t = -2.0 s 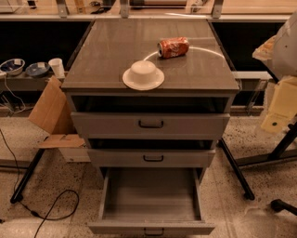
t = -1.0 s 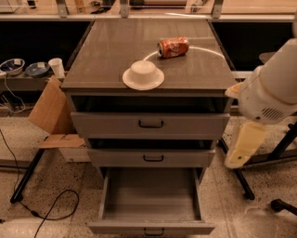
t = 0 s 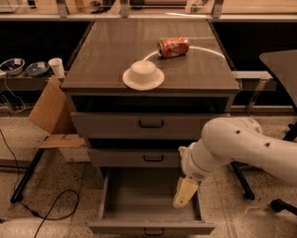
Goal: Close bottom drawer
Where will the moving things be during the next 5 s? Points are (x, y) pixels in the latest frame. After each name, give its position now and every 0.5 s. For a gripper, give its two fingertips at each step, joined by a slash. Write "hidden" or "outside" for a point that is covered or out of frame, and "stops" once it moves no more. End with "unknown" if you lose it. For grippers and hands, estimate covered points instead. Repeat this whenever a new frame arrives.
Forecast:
robot gripper with yellow fingers: (177, 206)/(180, 149) (165, 223)/(168, 170) (157, 234)/(163, 182) (165, 236)/(172, 192) (174, 236)/(182, 198) (178, 236)/(188, 207) (181, 236)/(193, 217) (185, 236)/(196, 225) (184, 236)/(195, 228) (179, 236)/(190, 225) (174, 236)/(185, 223)

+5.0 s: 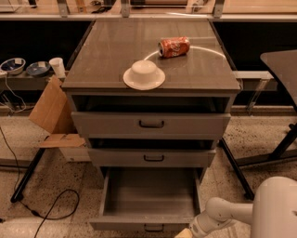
grey bottom drawer with black handle: (152, 198) (152, 194) (152, 192) (152, 187) (152, 180) (151, 177) (151, 175) (151, 172) (151, 171) (151, 168) (151, 166)
robot gripper with yellow fingers: (174, 236)/(185, 223) (169, 235)/(180, 218) (166, 232)/(177, 215) (163, 228)/(174, 211) (157, 217)/(168, 203) (156, 215)/(167, 201) (154, 210)/(165, 196) (153, 205)/(164, 192) (151, 199)/(162, 187) (151, 198)/(162, 186) (150, 196)/(161, 184)

